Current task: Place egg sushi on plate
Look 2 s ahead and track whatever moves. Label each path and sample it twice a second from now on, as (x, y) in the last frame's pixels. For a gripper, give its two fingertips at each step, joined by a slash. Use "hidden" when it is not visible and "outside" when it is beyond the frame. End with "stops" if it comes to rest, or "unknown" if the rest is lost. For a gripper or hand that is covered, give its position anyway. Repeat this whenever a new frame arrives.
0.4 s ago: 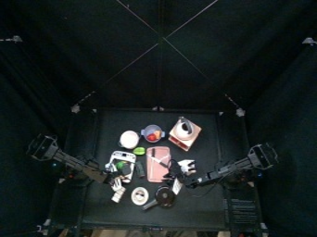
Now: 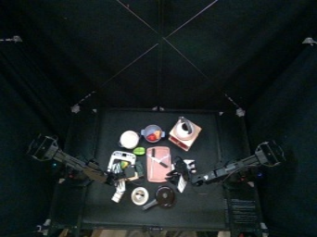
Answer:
yellow egg sushi: (133, 176) (148, 170) (158, 169) stops
robot's left gripper: (129, 175)/(130, 185) (145, 171)/(148, 180) (157, 168)/(160, 177) (158, 169)/(161, 177) (159, 169)/(163, 178)
robot's right gripper: (165, 180)/(168, 174) (168, 173)/(171, 167) (175, 170)/(178, 165) stops

